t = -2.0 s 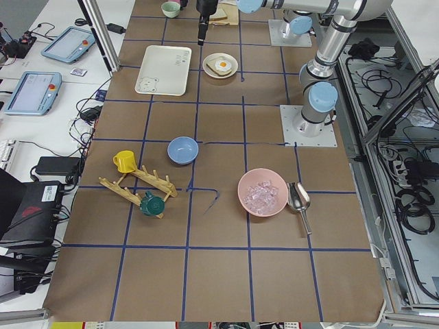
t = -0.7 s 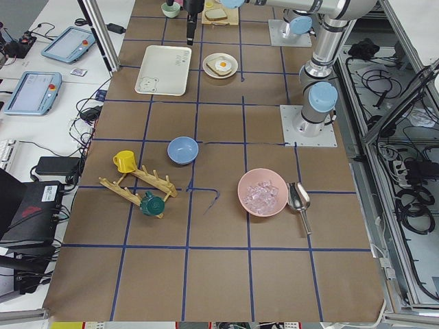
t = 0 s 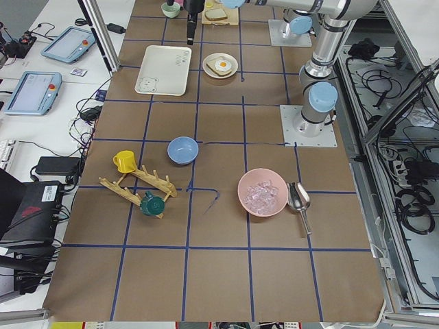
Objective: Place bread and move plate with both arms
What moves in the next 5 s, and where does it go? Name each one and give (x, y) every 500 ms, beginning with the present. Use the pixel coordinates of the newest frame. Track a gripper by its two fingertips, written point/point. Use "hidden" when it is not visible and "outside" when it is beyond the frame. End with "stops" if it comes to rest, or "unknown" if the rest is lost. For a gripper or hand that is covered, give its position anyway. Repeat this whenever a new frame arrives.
robot's right gripper: outside outside outside outside outside (210, 7)/outside (212, 15)/(212, 5) (213, 19)/(214, 11) (214, 20)/(215, 13) (215, 20)/(215, 17) (214, 18)/(214, 17)

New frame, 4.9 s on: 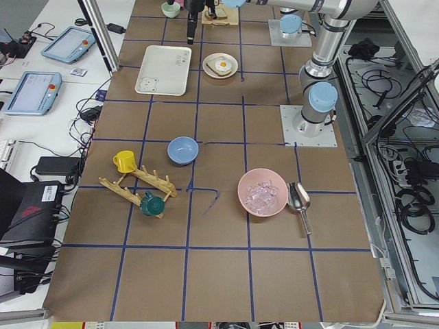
plain bread slice: (216, 14) (215, 10) (215, 6) (216, 18) (217, 31) (221, 47) (221, 55) (221, 60) stops
robot's left gripper: (190, 45)/(192, 31) (190, 45)/(192, 31) (190, 45)/(191, 32) (190, 45)/(192, 31) (191, 46)/(192, 32) (192, 47)/(194, 33) (192, 48)/(194, 34) (192, 48)/(194, 34) (192, 47)/(194, 34) (193, 49)/(195, 35) (195, 63)/(197, 49)
robot's right gripper: (215, 18)/(215, 17) (213, 13)/(213, 12) (210, 6)/(210, 5) (210, 10)/(210, 10) (215, 33)/(216, 32) (217, 49)/(218, 48) (219, 55)/(220, 54) (216, 57)/(220, 54) (204, 51)/(214, 42) (200, 28)/(206, 19) (202, 10)/(203, 1)

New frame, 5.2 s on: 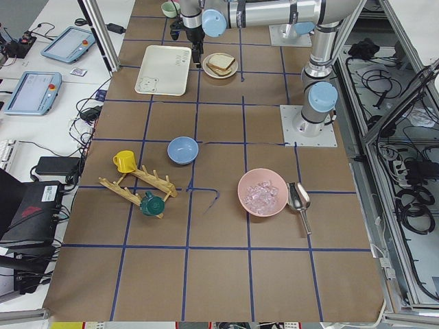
plain bread slice: (221, 62) (221, 62) (221, 62) (221, 62) (220, 62) (216, 61) (211, 60) (201, 56) (181, 52) (171, 56) (165, 60)
round cream plate: (220, 66) (220, 66) (220, 66) (220, 66) (220, 66) (215, 65) (211, 64) (200, 60) (181, 56) (171, 61) (164, 65)
bread slice with fried egg: (220, 66) (220, 66) (220, 66) (220, 66) (220, 66) (215, 65) (211, 64) (200, 60) (181, 56) (171, 61) (164, 65)
robot's left gripper: (199, 68)/(201, 55) (215, 78)/(213, 64) (223, 85)/(220, 72) (226, 86)/(223, 74) (226, 84)/(225, 79) (224, 79)/(224, 78) (219, 78)/(219, 77) (208, 71)/(208, 70) (189, 65)/(189, 65) (170, 70)/(170, 70) (170, 78)/(170, 78)
robot's right gripper: (202, 7)/outside (203, 1)/outside outside outside outside outside outside outside stops

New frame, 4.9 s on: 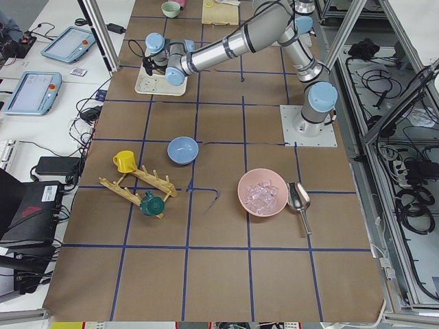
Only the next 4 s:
robot's left gripper: (170, 77)/(169, 76) (171, 82)/(169, 75) (175, 80)/(170, 65) (193, 60)/(188, 46) (205, 47)/(204, 32) (208, 43)/(208, 29) (204, 49)/(205, 35) (203, 52)/(204, 39) (202, 52)/(202, 39)

